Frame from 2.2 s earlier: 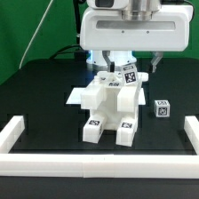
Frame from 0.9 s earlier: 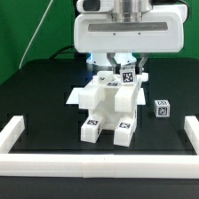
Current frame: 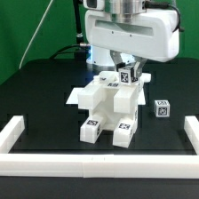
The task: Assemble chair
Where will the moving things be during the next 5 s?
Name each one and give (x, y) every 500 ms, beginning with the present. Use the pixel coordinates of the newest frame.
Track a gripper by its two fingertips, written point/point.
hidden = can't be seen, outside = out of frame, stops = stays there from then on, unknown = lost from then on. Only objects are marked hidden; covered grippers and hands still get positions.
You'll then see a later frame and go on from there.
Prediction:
white tagged cube nut: (128, 76) (129, 76) (129, 76) (129, 76) (129, 76) (128, 76) (128, 77) (130, 77) (131, 78) stops
gripper: (123, 73)/(133, 76) (124, 72)/(132, 77) (115, 73)/(142, 79) (116, 73)/(149, 74) (111, 78)/(143, 76) (120, 78)/(135, 78) (121, 78)/(134, 79) (126, 77)/(135, 80) (127, 77)/(137, 81) (120, 77)/(152, 79) (116, 79)/(149, 78)

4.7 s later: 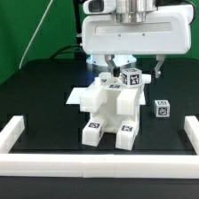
white toy chair: (113, 107) (113, 107) (115, 107) (115, 107) (116, 108) (117, 108) (117, 108) (117, 108) (117, 108) (119, 108) (119, 108)
white tagged cube nut: (132, 78) (132, 78) (132, 78) (133, 79) (134, 79) (135, 79) (135, 79) (135, 79) (136, 79) stops
gripper: (119, 77)/(151, 77) (115, 80)/(147, 78) (124, 79)/(138, 79) (127, 79)/(140, 81) (129, 79)/(138, 82) (125, 78)/(144, 83) (124, 79)/(157, 80) (121, 80)/(153, 78) (129, 80)/(145, 79) (132, 79)/(146, 81) (133, 79)/(144, 81)

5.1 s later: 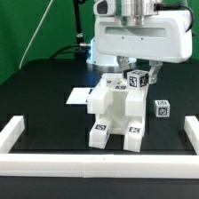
white tagged cube nut: (138, 80) (138, 80) (138, 80) (138, 80) (136, 80) (135, 81) stops
gripper: (133, 79)/(144, 81) (129, 79)/(162, 80) (126, 81)/(158, 79) (121, 81)/(147, 78) (128, 80)/(142, 80) (129, 79)/(143, 81) (131, 79)/(142, 81) (121, 79)/(153, 81) (118, 80)/(151, 79) (122, 80)/(142, 78) (125, 79)/(140, 79)

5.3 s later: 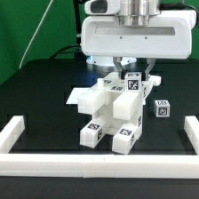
white tagged cube nut: (133, 82) (131, 82) (130, 82) (130, 82) (130, 82) (130, 83) (129, 83) (128, 83) stops
gripper: (126, 79)/(141, 80) (129, 78)/(141, 80) (132, 78)/(141, 81) (121, 78)/(147, 82) (116, 78)/(150, 78) (113, 83)/(146, 79) (122, 81)/(137, 81) (123, 81)/(137, 82) (122, 80)/(135, 82) (119, 76)/(146, 80) (138, 55)/(167, 56)

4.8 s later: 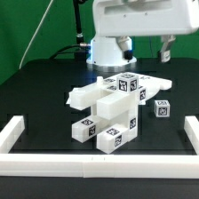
white toy chair: (113, 108) (113, 108) (113, 108) (113, 108) (113, 108) (113, 108) (113, 108) (113, 108) (110, 109) (106, 111) (103, 112)
white tagged cube nut: (127, 83) (127, 83) (127, 83) (127, 83) (127, 83) (127, 83) (127, 83) (127, 83) (125, 84) (121, 86) (118, 87)
gripper: (131, 60)/(160, 61) (137, 56)/(167, 57) (137, 57)/(167, 58) (157, 51)/(186, 51) (162, 50)/(191, 51) (167, 65)/(193, 71) (170, 67)/(197, 73) (165, 81)/(191, 87) (163, 91)/(188, 98) (157, 96)/(183, 103) (150, 96)/(177, 103)

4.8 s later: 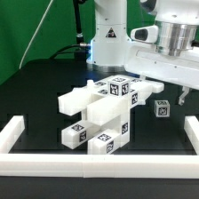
white tagged cube nut: (162, 109) (162, 109) (162, 109) (163, 110) (165, 111) (165, 112) (165, 112) (165, 112) (165, 112) (165, 112) (164, 112)
gripper: (151, 96)/(178, 103) (159, 93)/(186, 100) (157, 101)/(183, 108) (160, 104)/(179, 110) (168, 106)/(170, 107) (169, 107)/(169, 107) (169, 97)/(187, 102) (166, 96)/(193, 103) (159, 100)/(182, 108) (156, 105)/(179, 113) (162, 107)/(172, 111)

